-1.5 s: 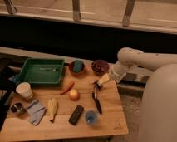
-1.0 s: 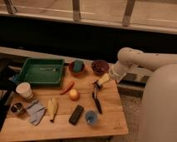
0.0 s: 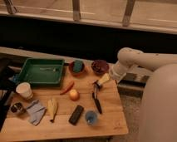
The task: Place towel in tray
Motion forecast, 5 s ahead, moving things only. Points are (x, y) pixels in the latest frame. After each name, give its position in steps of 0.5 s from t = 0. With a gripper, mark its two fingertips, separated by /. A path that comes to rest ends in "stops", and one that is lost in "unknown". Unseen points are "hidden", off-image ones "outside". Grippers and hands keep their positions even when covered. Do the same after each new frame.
robot's right gripper: (101, 83)/(117, 80) (101, 83)/(117, 80) (101, 82)/(116, 80) (86, 79)/(100, 74) (64, 82)/(78, 73) (47, 94)/(59, 80) (47, 94)/(60, 80) (37, 98)/(48, 82) (16, 107)/(25, 89) (13, 110)/(22, 92) (16, 112)/(25, 95)

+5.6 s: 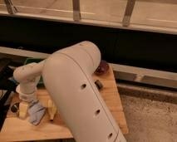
gray-blue towel: (36, 112) (36, 113) (35, 115) (34, 118) (33, 120) (35, 114) (41, 100) (49, 91) (50, 88) (55, 79) (56, 74)
robot's right gripper: (23, 116)/(33, 100) (28, 117)/(37, 102) (29, 118)/(37, 103) (30, 116)/(34, 108) (32, 112)/(32, 111) (32, 107)/(33, 106) (39, 92)/(40, 91) (48, 82)/(49, 81) (49, 82)/(49, 81) (54, 71)/(55, 70) (53, 63)/(54, 63)

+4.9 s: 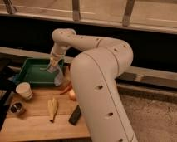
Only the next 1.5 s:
gray-blue towel: (57, 74) (51, 75) (43, 74) (43, 74)
robot's right gripper: (55, 64)/(55, 63) (44, 67)/(44, 66) (40, 69)/(44, 65) (39, 71)/(46, 64)

